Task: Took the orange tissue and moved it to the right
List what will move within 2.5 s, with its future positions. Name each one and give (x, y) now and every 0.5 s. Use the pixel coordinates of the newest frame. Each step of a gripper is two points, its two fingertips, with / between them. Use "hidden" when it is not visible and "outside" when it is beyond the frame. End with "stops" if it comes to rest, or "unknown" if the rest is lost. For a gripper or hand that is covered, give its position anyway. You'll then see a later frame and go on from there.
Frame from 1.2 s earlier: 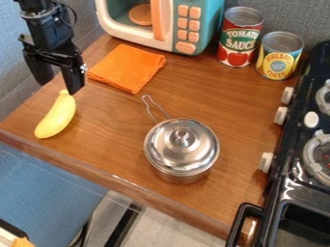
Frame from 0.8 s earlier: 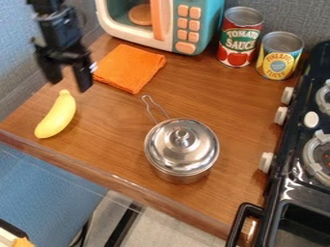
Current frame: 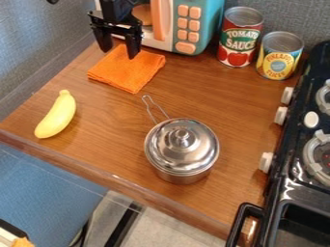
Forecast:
orange folded cloth: (127, 68) (127, 68) (154, 75) (188, 84) (223, 93) (230, 94)
black robot gripper: (106, 51)/(132, 58) (111, 61)/(135, 69) (138, 69)/(164, 79) (170, 78)/(199, 88) (203, 86)/(235, 97) (217, 82)/(251, 93)

